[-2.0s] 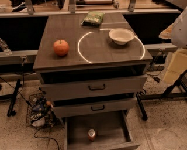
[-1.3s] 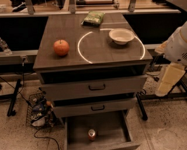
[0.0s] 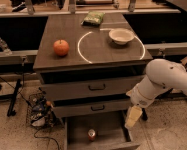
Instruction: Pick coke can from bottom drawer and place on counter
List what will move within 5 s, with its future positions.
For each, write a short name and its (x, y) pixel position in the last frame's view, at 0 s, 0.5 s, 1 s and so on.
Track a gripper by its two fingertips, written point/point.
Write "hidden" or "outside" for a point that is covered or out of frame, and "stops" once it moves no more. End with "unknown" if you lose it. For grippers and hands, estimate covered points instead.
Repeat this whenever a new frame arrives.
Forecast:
robot gripper with tan fingers: (127, 127)/(126, 94) (121, 131)/(122, 100) (114, 135)/(118, 107) (112, 137)/(114, 110) (112, 142)/(110, 116) (108, 143)/(108, 117) (96, 144)/(100, 118) (94, 143)/(99, 118) (97, 143)/(101, 119) (98, 143)/(100, 120) (96, 145)/(97, 122)

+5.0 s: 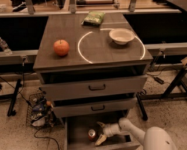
red coke can: (92, 135) (92, 135) (91, 134) (91, 134) (98, 132) (106, 128) (115, 120) (113, 119) (113, 115) (112, 108) (112, 102)
robot gripper with tan fingers: (96, 145)/(97, 122) (93, 144)/(94, 125) (88, 141)/(89, 130) (88, 141)/(90, 130) (95, 138)/(97, 127) (103, 134)/(105, 123) (111, 126)/(112, 114) (110, 126)/(111, 113) (109, 122)/(110, 108) (108, 117)/(109, 101) (108, 112)/(109, 94)

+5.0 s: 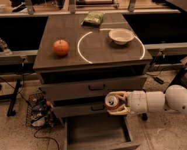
red coke can: (112, 102) (116, 92) (126, 72) (132, 61) (128, 54) (117, 47) (106, 39) (104, 41) (101, 44) (101, 45) (101, 45)
robot gripper with tan fingers: (108, 112)/(109, 94) (110, 103)/(111, 82) (118, 86)/(117, 60) (123, 75)/(123, 49) (120, 68)/(120, 43) (111, 58)/(113, 36) (102, 48)/(106, 29) (99, 48)/(103, 32) (96, 49)/(101, 35) (96, 50)/(102, 34) (96, 51)/(104, 33)

